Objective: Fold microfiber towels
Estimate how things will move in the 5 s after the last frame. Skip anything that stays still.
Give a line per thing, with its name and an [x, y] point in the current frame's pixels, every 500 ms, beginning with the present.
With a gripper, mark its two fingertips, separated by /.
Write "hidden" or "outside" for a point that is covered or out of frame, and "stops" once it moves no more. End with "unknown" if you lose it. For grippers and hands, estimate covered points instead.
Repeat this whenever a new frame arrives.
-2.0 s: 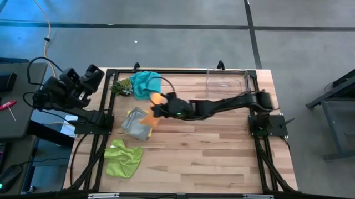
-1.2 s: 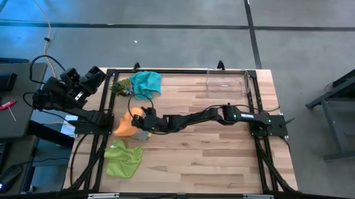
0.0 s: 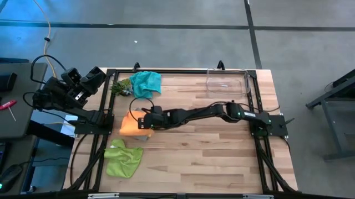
robot's left gripper: [104, 74]/[104, 74] [103, 74]/[103, 74] [114, 76]/[114, 76] [141, 85]/[142, 88] [146, 87]/[147, 95] [148, 91]/[150, 100] [160, 89]/[162, 97] [161, 89]/[161, 97] [164, 88]/[165, 96] [161, 85]/[161, 92] [157, 86]/[154, 93]
robot's right gripper: [144, 124]/[149, 124] [174, 130]/[180, 124] [199, 136]/[203, 131] [200, 119]/[201, 114] [200, 110]/[203, 102] [199, 108]/[202, 100] [199, 108]/[202, 100] [200, 108]/[203, 100] [200, 109]/[203, 101] [200, 107]/[204, 99] [200, 104]/[204, 97]

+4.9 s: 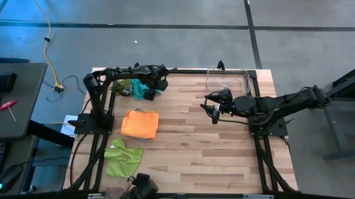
teal towel: [145, 85] [145, 86] [149, 87] [152, 89] [167, 97] [177, 104] stops
robot's left gripper: [157, 85]/[154, 92] [159, 87]/[157, 93] [159, 91]/[159, 92] [170, 80]/[170, 80] [177, 89]/[177, 89] [186, 89]/[186, 89] [185, 88]/[185, 88] [183, 89]/[183, 89] [184, 89]/[184, 89] stops
robot's right gripper: [200, 105]/[204, 97] [200, 101]/[205, 94] [200, 100]/[205, 94] [200, 100]/[204, 92] [200, 102]/[203, 94] [203, 118]/[203, 108] [205, 116]/[206, 106] [209, 126]/[210, 118] [203, 124]/[205, 116] [195, 127]/[197, 118] [184, 123]/[187, 115]

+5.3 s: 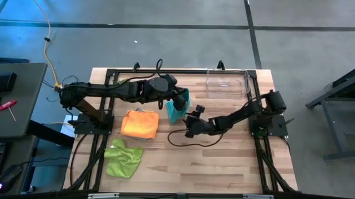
teal towel: [178, 106] [177, 105] [177, 108] [176, 111] stops
robot's left gripper: [186, 90]/[186, 90] [186, 88]/[186, 88] [185, 90]/[185, 90] [180, 99]/[180, 99] stops
robot's right gripper: [183, 119]/[185, 114] [186, 117]/[186, 117] [192, 115]/[192, 115] [201, 116]/[201, 116] [203, 115]/[203, 115] [202, 114]/[202, 114] [202, 115]/[203, 110] stops

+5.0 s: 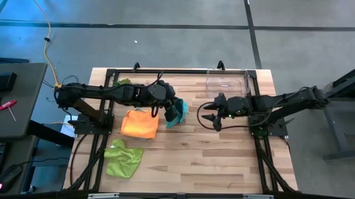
teal towel: [176, 113] [176, 112] [176, 111] [176, 111] [177, 111] [180, 113] [180, 114] [186, 121] stops
robot's left gripper: [180, 100]/[180, 100] [181, 98]/[181, 98] [182, 97]/[182, 97] [181, 97]/[181, 97] [180, 98]/[180, 98] [180, 98]/[180, 98] [181, 100]/[181, 100] [178, 107]/[178, 107] [177, 113]/[177, 113] [177, 113]/[177, 113] [176, 110]/[176, 110]
robot's right gripper: [202, 116]/[203, 109] [189, 130]/[190, 122] [176, 127]/[179, 121] [183, 122]/[183, 122] [192, 123]/[192, 123] [203, 120]/[203, 120] [200, 120]/[200, 120] [201, 116]/[201, 116] [202, 116]/[202, 116] [203, 117]/[203, 117] [206, 117]/[206, 117]

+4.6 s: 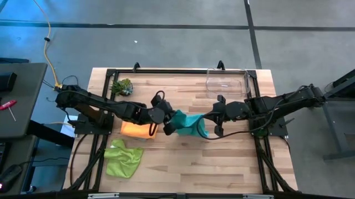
teal towel: [189, 124] [186, 121] [187, 105] [188, 106] [184, 104] [171, 96] [173, 99] [179, 112] [179, 119] stops
robot's left gripper: [177, 112]/[177, 112] [175, 106]/[175, 106] [170, 85]/[170, 85] [166, 87]/[166, 87] [167, 84]/[167, 84] [170, 77]/[170, 77] [172, 91]/[172, 91] [173, 112]/[173, 112] [172, 126]/[172, 126] stops
robot's right gripper: [203, 117]/[203, 117] [207, 116]/[207, 116] [213, 97]/[213, 97] [217, 98]/[217, 98] [219, 97]/[219, 97] [224, 92]/[224, 92] [205, 104]/[205, 104] [195, 122]/[195, 114] [197, 136]/[194, 129] [198, 135]/[195, 129] [198, 135]/[196, 132]

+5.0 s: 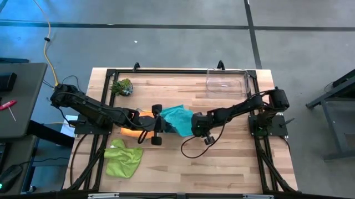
teal towel: [179, 120] [180, 120] [187, 124] [191, 115] [192, 109] [192, 108] [191, 94] [194, 98] [197, 108] [199, 115] [198, 123]
robot's left gripper: [172, 125]/[172, 125] [172, 123]/[172, 123] [179, 118]/[179, 118] [183, 103]/[183, 103] [182, 99]/[182, 99] [181, 97]/[181, 97] [179, 79]/[179, 79] [178, 79]/[178, 79] [176, 100]/[176, 100] [182, 117]/[182, 117] [183, 135]/[183, 135]
robot's right gripper: [198, 135]/[196, 132] [201, 133]/[201, 133] [208, 119]/[208, 119] [216, 107]/[216, 107] [217, 100]/[217, 100] [217, 100]/[217, 100] [219, 91]/[219, 91] [227, 88]/[227, 88] [229, 108]/[229, 108] [229, 119]/[229, 119] [228, 132]/[228, 132]

